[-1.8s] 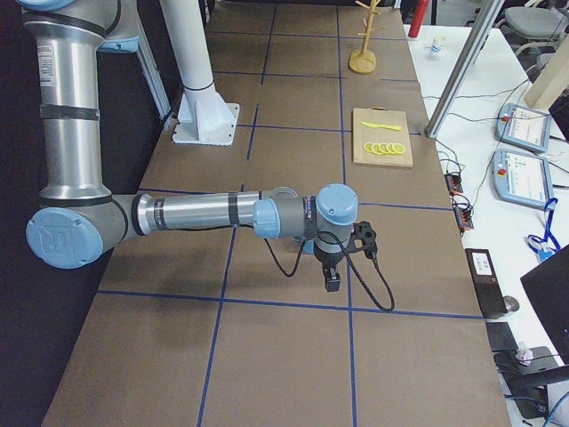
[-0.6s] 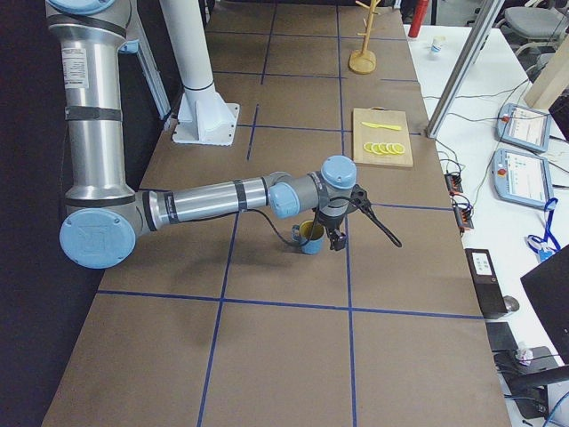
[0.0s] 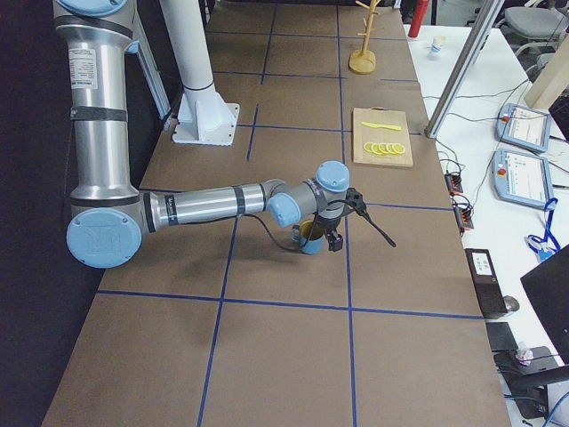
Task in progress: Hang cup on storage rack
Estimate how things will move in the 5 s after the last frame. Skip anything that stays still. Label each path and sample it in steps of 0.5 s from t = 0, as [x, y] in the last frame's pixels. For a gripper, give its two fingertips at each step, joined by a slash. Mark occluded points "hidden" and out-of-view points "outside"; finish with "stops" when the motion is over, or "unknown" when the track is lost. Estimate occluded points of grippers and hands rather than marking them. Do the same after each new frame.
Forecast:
blue cup with yellow inside: [309, 238] [309, 238] [309, 238] [310, 235] [316, 223] [325, 191] [321, 166] [316, 140] [312, 123] [309, 118] [307, 116]
robot's right gripper: [319, 227]/[331, 249] [316, 234]/[328, 256] [313, 240]/[321, 254] [317, 245]/[318, 246] [324, 229]/[324, 230] [329, 200]/[329, 201] [327, 167]/[327, 168] [320, 143]/[320, 143] [310, 123]/[310, 123] [308, 116]/[307, 117] [305, 121]/[305, 121]

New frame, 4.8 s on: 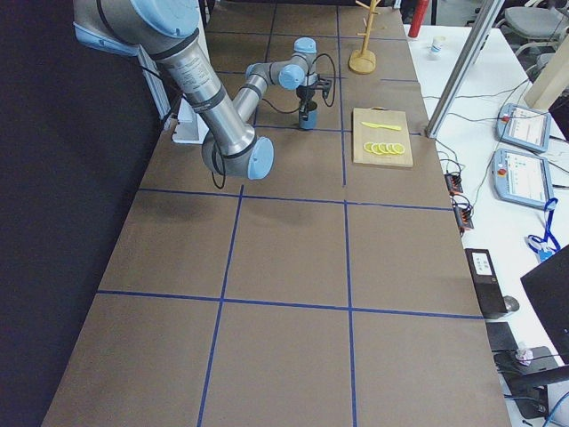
robot's left gripper: outside outside outside outside outside outside outside [337, 6]/[324, 11] [336, 28]/[321, 33] [326, 63]/[311, 70] [312, 92]/[296, 97]
robot's right gripper: [306, 119]/[306, 120] [306, 117]/[305, 121] [315, 101]/[311, 115] [324, 104]/[324, 120] [337, 128]/[341, 146] [341, 170]/[349, 190] [325, 228]/[337, 252] [292, 268]/[300, 299] stops

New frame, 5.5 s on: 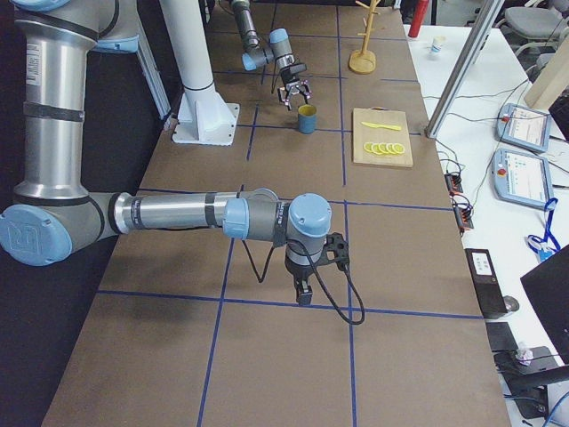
blue cup with yellow inside: [307, 119] [307, 120] [307, 121] [308, 118] [316, 109] [338, 88] [360, 63] [376, 41] [387, 25] [386, 19] [382, 16]
robot's left gripper: [307, 106]/[291, 112] [308, 113]/[293, 118] [305, 117]/[298, 119] [303, 116]/[299, 117] [308, 109]/[305, 109] [329, 90]/[328, 89] [351, 65]/[353, 63] [370, 42]/[372, 38] [382, 23]/[385, 19] [377, 20]/[380, 15] [372, 15]/[375, 10]
robot's right gripper: [294, 268]/[300, 299] [295, 269]/[301, 300] [296, 268]/[303, 299] [295, 268]/[302, 299] [296, 267]/[301, 298] [297, 267]/[302, 298] [305, 264]/[311, 295] stops

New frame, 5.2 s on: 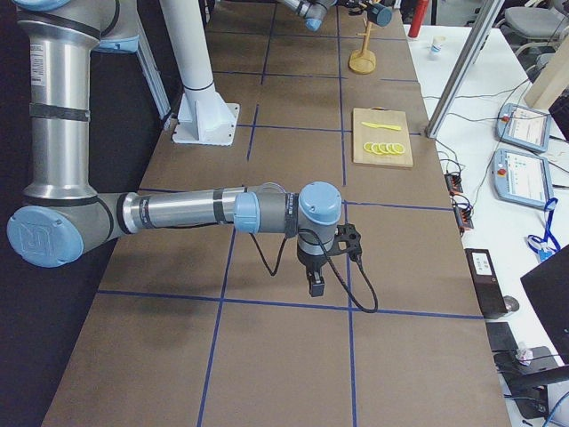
robot's left gripper: [372, 14]/[375, 9] [372, 16]/[375, 12] [370, 18]/[372, 13] [369, 18]/[372, 14] [363, 20]/[371, 6] [347, 12]/outside [331, 5]/outside [330, 13]/[331, 2] [338, 11]/[334, 13] [345, 1]/[339, 10] outside

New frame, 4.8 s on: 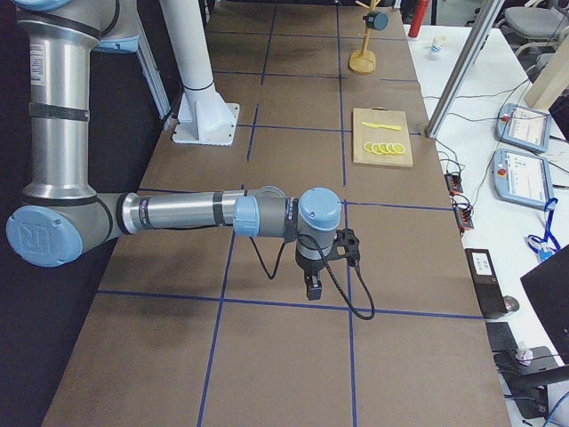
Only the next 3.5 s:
robot's left gripper: outside/[341, 4] outside outside outside stops

